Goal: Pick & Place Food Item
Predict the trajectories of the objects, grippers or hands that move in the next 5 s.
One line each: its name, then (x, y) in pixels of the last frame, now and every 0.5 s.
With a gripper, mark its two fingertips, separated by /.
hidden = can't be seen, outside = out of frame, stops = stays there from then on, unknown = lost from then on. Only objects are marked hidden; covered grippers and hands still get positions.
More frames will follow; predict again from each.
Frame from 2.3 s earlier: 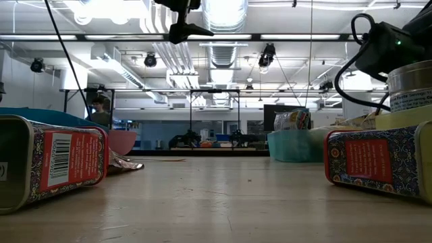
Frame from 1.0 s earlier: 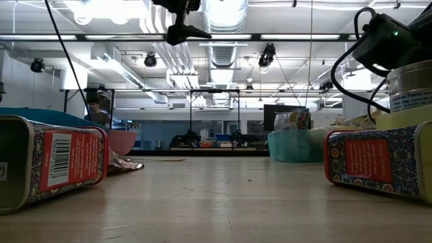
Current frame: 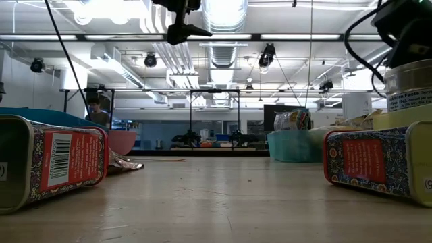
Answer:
red patterned spice tin: (385, 162) (385, 162) (385, 162) (385, 162) (385, 162) (385, 162) (385, 162) (385, 162) (352, 160) (318, 157) (315, 157)
robot's left gripper: (211, 35)/outside (210, 28)/outside (182, 42)/(193, 0) (177, 49)/(187, 10) (168, 56)/(179, 19) (166, 56)/(176, 20) (167, 57)/(177, 22) (167, 59)/(177, 26) (167, 60)/(178, 27) stops
robot's right gripper: outside outside (389, 25)/(382, 52) (338, 16)/(327, 43) (341, 32)/(328, 61) (361, 17)/(345, 56) (346, 44)/(322, 75) (388, 116)/(352, 131) (383, 140)/(343, 149) (304, 136)/(282, 135) (282, 44)/(290, 66)

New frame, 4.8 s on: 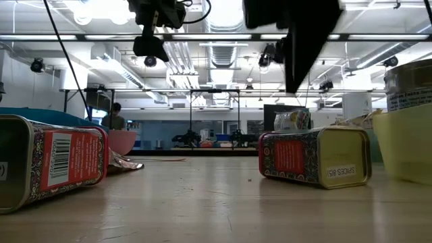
red patterned spice tin: (315, 157) (315, 157) (309, 157) (286, 157) stops
robot's left gripper: (166, 61)/(177, 29) (164, 59)/(174, 27) (156, 53)/(161, 20) (153, 50)/(155, 16) stops
robot's right gripper: (298, 88)/(290, 99) (262, 52)/(282, 75) (262, 125)/(300, 141) (221, 97)/(260, 118) (219, 56)/(255, 77) (261, 84)/(295, 89) (284, 75)/(315, 84) (283, 71)/(328, 86) (268, 91)/(332, 110) (266, 102)/(326, 118) (264, 132)/(325, 144)

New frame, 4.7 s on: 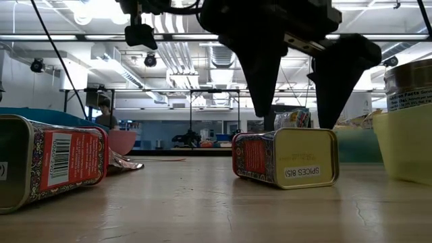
red patterned spice tin: (286, 157) (286, 157) (286, 157) (286, 157) (280, 155) (274, 153) (271, 154) (272, 121) (278, 72) hidden (271, 1)
robot's left gripper: (155, 49)/(157, 16) (155, 49)/(157, 16) (155, 49)/(157, 16) (155, 49)/(157, 16) (155, 49)/(157, 16) (155, 49)/(157, 16) (155, 49)/(157, 16) (155, 49)/(157, 16) (156, 49)/(158, 16) (173, 40)/(181, 4) (196, 26)/outside
robot's right gripper: (265, 115)/(326, 129) (261, 143)/(323, 155) (257, 173)/(320, 178) (265, 176)/(322, 179) (270, 176)/(316, 176) (268, 174)/(299, 175) (273, 180)/(299, 179) (278, 167)/(294, 170) outside/(286, 46) outside outside/(268, 9)

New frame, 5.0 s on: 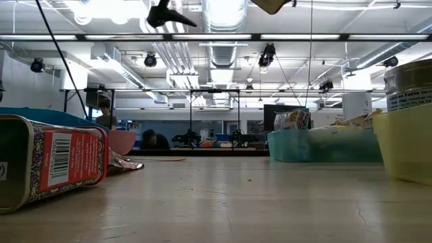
robot's left gripper: (196, 26)/outside (208, 13)/outside (210, 18)/outside outside outside outside outside outside outside outside outside
robot's right gripper: outside/(268, 9) (243, 0)/(265, 13) outside outside outside outside outside outside outside outside outside

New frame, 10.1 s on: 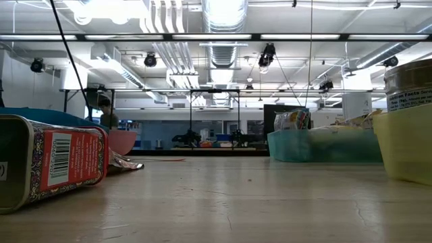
robot's left gripper: outside outside outside outside outside outside outside outside outside (133, 9)/outside (129, 47)/outside

